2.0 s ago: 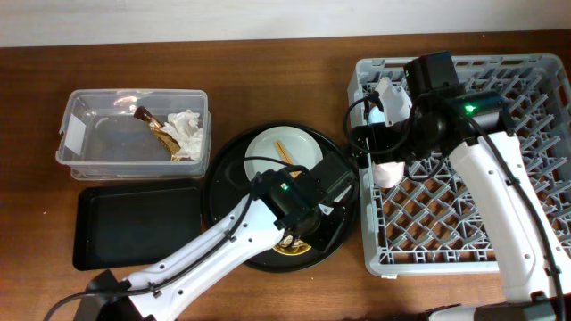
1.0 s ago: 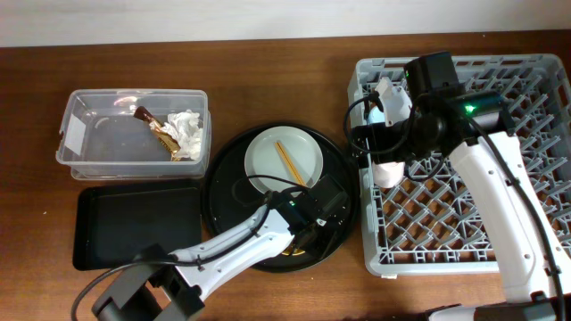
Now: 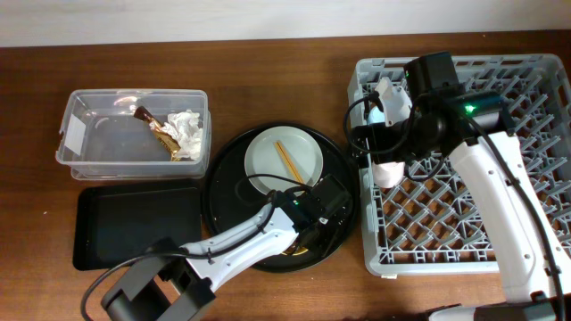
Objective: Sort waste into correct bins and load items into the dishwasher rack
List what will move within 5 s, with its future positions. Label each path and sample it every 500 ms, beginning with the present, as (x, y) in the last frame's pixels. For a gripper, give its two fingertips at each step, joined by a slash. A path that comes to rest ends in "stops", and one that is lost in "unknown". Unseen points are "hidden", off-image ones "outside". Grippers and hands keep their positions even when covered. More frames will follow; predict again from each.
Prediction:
yellow bowl: (292, 230) (290, 227) (284, 219) (242, 211) (191, 204) (151, 207) (140, 218) (127, 213) (128, 204) (128, 198) (131, 201)
pale round plate: (284, 161) (282, 161) (288, 161) (293, 163) stops
food scraps: (292, 235) hidden (282, 222) (242, 216) (191, 210) (151, 212) (136, 228) (127, 230) (130, 233) stops
robot's left gripper: (312, 235)/(320, 239) (318, 237)/(318, 237) (311, 234)/(311, 234) (270, 208)/(270, 208) (215, 200)/(215, 200) (171, 192)/(171, 192) (149, 203)/(149, 203) (124, 208)/(124, 208) (118, 198)/(118, 198) stops

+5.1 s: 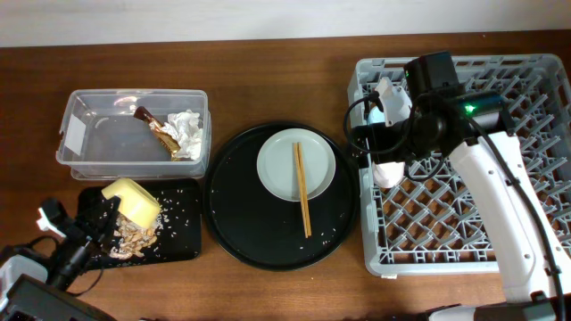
yellow bowl: (132, 202) (162, 194) (212, 191) (247, 209) (257, 213) (262, 214) stops
robot's left gripper: (119, 199)/(119, 199) (142, 181)/(142, 181) (233, 193)/(233, 193) (275, 212)/(275, 212) (265, 210)/(280, 211) (231, 169)/(252, 166) (164, 179)/(210, 166) stops
robot's right gripper: (345, 154)/(386, 148) (345, 154)/(386, 148) (345, 154)/(386, 148) (345, 154)/(386, 148) (345, 154)/(386, 148) (345, 154)/(386, 148) (340, 152)/(379, 149) (295, 159)/(337, 157) (293, 172)/(297, 172) (291, 177)/(306, 175) (288, 179)/(301, 177)

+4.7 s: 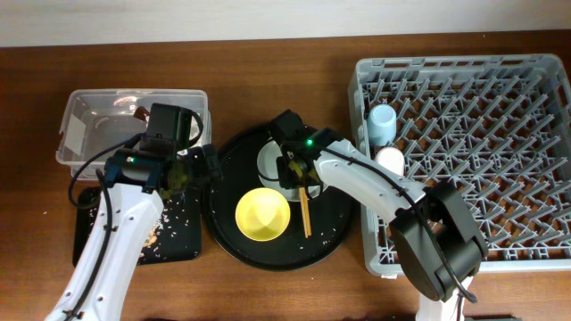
wooden chopstick: (301, 190) (301, 190) (301, 190) (296, 191) (296, 190) (298, 189) (292, 179) (358, 161) (424, 142) (420, 150) (411, 157)
robot's right gripper: (290, 178)/(303, 176) (288, 181)/(301, 179) (288, 184)/(302, 182) (291, 185)/(300, 184) (292, 186)/(298, 185) (295, 185)/(295, 185) (288, 171)/(288, 171) (410, 135)/(411, 135) (434, 131)/(434, 131) (422, 140)/(429, 139) (373, 141)/(382, 144)

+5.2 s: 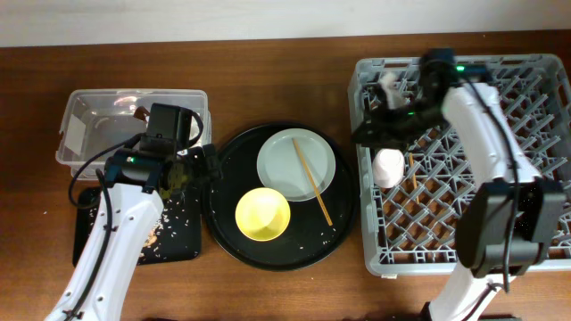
wooden chopstick: (311, 182) (311, 182) (312, 182) (314, 179) (317, 162) (414, 128) (441, 135) (429, 156) (426, 162) stops
robot's left gripper: (164, 179)/(209, 166) (164, 179)/(209, 166) (164, 179)/(209, 166) (164, 179)/(209, 166) (164, 179)/(209, 166) (164, 179)/(209, 166) (164, 179)/(209, 166) (164, 179)/(209, 166) (164, 179)/(209, 166) (164, 179)/(209, 166) (164, 166)/(209, 151)
robot's right gripper: (350, 140)/(358, 143) (306, 170)/(321, 164) (302, 174)/(316, 169) (309, 181)/(310, 181) (316, 155)/(316, 155) (413, 129)/(414, 129) (436, 135)/(436, 135) (426, 143)/(433, 143) (398, 152)/(410, 156) (348, 153)/(361, 157) (272, 194)/(288, 188)

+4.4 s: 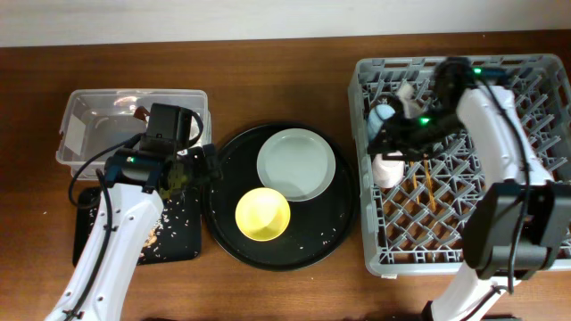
yellow bowl: (262, 214) (262, 214) (262, 214) (262, 214) (264, 213) (265, 214) (271, 192) (367, 122) (442, 85) (430, 92) (435, 103)
robot's left gripper: (164, 179)/(209, 166) (164, 177)/(210, 163) (125, 157)/(176, 151) (101, 147)/(153, 157) stops
robot's right gripper: (367, 151)/(380, 156) (281, 185)/(297, 180) (255, 210)/(272, 201) (237, 229)/(254, 216) (242, 233)/(248, 227) (244, 231)/(245, 230) (230, 222)/(230, 221) (367, 108)/(368, 108) (445, 79)/(445, 79) (438, 87)/(438, 87) (432, 96)/(432, 97)

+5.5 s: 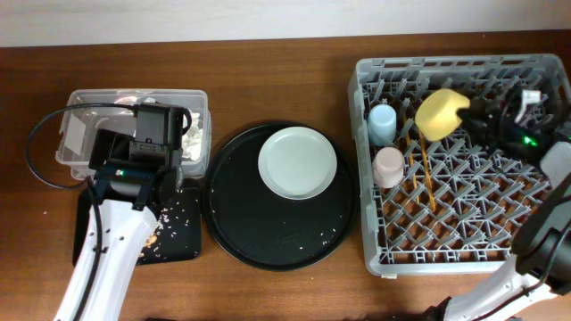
yellow bowl: (441, 114) (439, 128) (439, 128) (439, 128) (439, 128) (439, 128) (439, 128) (439, 128) (439, 128) hidden hidden
pale round plate: (297, 162) (297, 162) (297, 162) (297, 162) (296, 162) (291, 162) (289, 162) (289, 162) (287, 167) (309, 144) (406, 164)
robot's right gripper: (459, 113)/(458, 115) (479, 122)/(484, 134) (390, 119)/(406, 121) (330, 161)/(351, 157) (325, 173)/(343, 170) (312, 176)/(330, 172) (313, 167)/(331, 163) (315, 167)/(329, 165) (322, 165)/(322, 165) (338, 127)/(339, 127) (464, 133)/(464, 132)

